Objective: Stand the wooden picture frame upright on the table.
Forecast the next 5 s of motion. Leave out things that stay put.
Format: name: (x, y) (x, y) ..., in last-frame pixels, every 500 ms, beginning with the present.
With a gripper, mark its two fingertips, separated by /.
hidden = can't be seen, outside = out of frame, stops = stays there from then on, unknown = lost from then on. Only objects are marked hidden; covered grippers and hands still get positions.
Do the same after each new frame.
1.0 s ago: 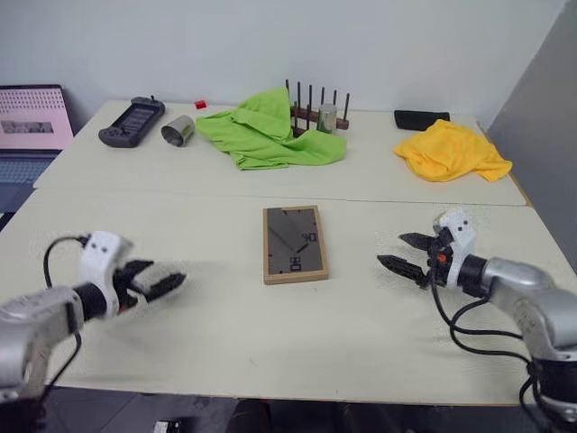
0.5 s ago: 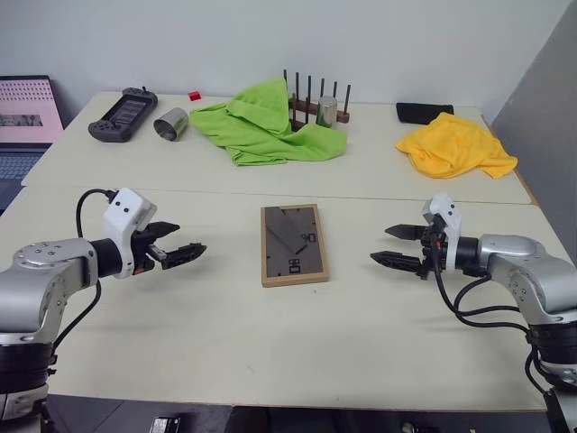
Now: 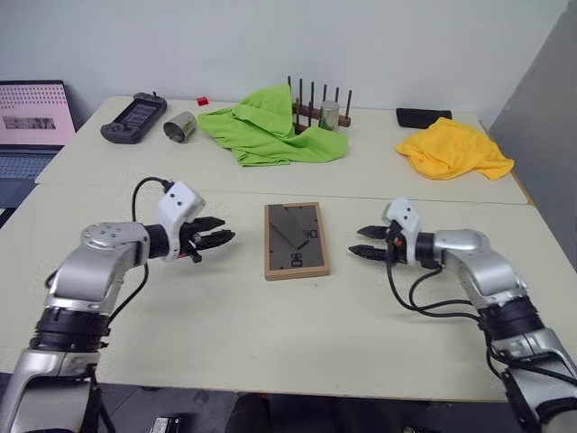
wooden picture frame: (297, 240) (298, 242) (315, 249) (312, 261) (301, 271) (309, 274) (331, 277) (331, 278) (324, 277) (301, 270) (308, 264)
left gripper: (235, 234)/(225, 221) (261, 239)/(260, 236) (281, 247)/(279, 244) (272, 257)/(270, 254) (254, 267)/(252, 263) (276, 260)/(274, 257) (296, 266)/(294, 263) (267, 286)/(264, 277) (288, 288)/(283, 287) (308, 287)/(301, 290) (307, 287)/(300, 290)
right gripper: (348, 248)/(356, 232) (329, 234)/(331, 231) (343, 243)/(344, 240) (350, 251)/(351, 248) (352, 256)/(353, 253) (341, 272)/(343, 269) (362, 273)/(363, 271) (367, 266)/(370, 263) (357, 277)/(359, 274) (330, 285)/(332, 282) (340, 286)/(342, 283)

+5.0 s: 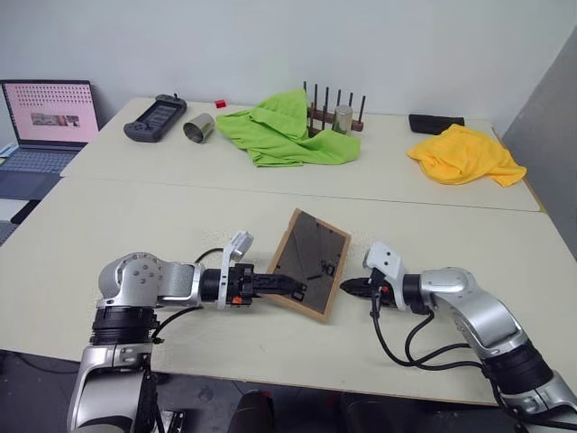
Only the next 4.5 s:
wooden picture frame: (308, 264) (310, 246) (309, 243) (314, 239) (317, 235) (318, 235) (317, 235) (324, 220) (326, 205) (322, 211)
left gripper: (307, 287)/(300, 290) (307, 270)/(300, 274) (311, 268)/(305, 272) (313, 263)/(307, 269) (317, 259)/(310, 264) (321, 258)/(314, 264) (323, 253)/(315, 261) (285, 236)/(271, 238) (267, 239)/(242, 222) (263, 244)/(238, 226)
right gripper: (340, 286)/(342, 283) (343, 221)/(350, 212) (307, 232)/(322, 211) (311, 244)/(321, 226) (334, 216)/(336, 232) (339, 203)/(342, 238) (333, 214)/(337, 229) (336, 218)/(342, 224) (331, 229)/(340, 218) (328, 234)/(335, 224)

